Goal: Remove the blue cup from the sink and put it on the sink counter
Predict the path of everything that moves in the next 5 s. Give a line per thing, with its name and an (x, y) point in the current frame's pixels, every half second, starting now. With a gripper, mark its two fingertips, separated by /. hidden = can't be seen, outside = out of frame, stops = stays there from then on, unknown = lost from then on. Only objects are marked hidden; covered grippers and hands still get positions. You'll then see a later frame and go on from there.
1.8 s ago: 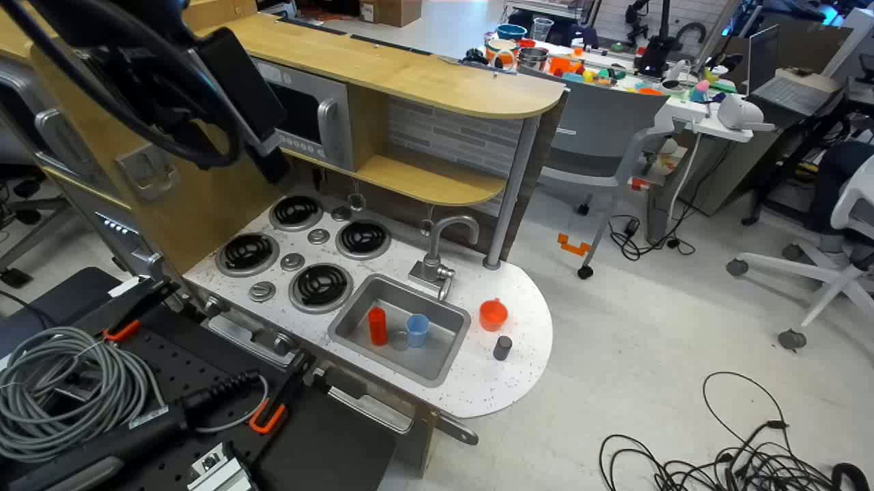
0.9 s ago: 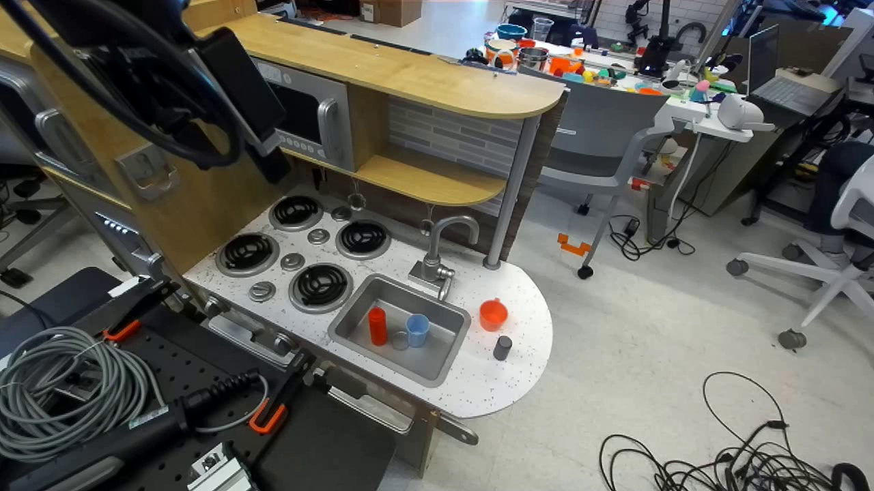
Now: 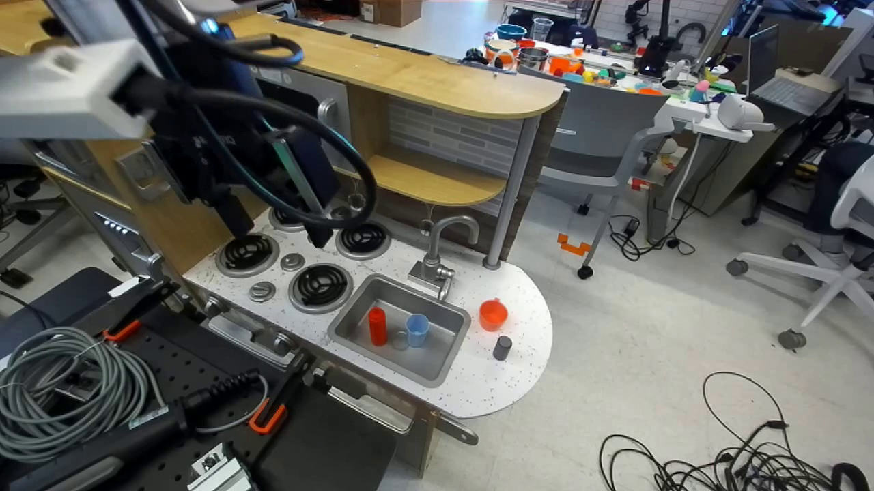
gripper: (324, 238)/(251, 231) (381, 290)/(308, 284) (423, 350)/(356, 339) (456, 370)/(394, 364) (466, 376)/(410, 381) (461, 366)/(414, 380) (450, 342)/(411, 368) (439, 340)/(413, 374) (431, 326)/(413, 362) (422, 328)/(409, 364) (420, 328)/(407, 363)

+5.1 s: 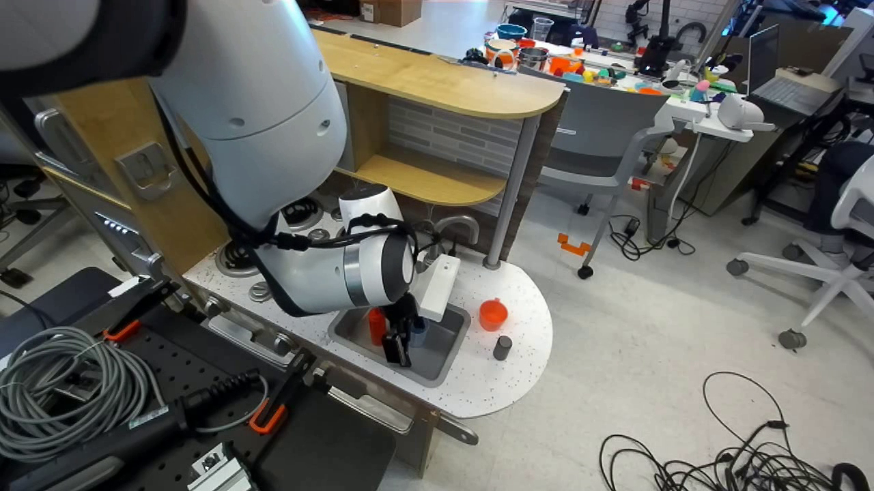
blue plastic cup: (417, 329) (418, 330) (425, 334) (430, 336) (450, 337) (484, 363) (488, 380) (468, 379) stops
gripper: (420, 327)/(407, 362) (419, 333)/(409, 358) (427, 343)/(424, 349) (429, 344)/(428, 345) (434, 339)/(433, 340) (480, 364)/(478, 364) (479, 400)/(477, 400) (455, 373)/(453, 372) (460, 382)/(458, 381) (453, 384)/(451, 383) (465, 381)/(449, 376)

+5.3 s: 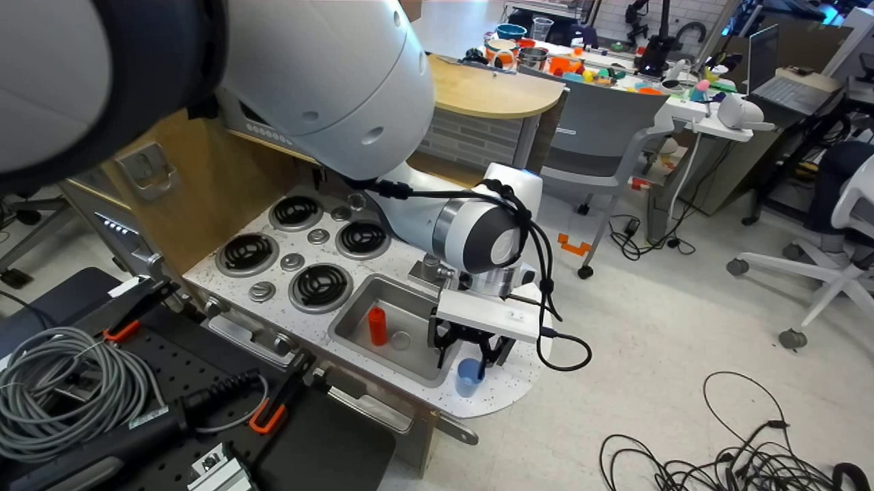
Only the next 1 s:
gripper: (478, 376)/(443, 366) (488, 361)/(439, 350) (493, 348)/(439, 337)

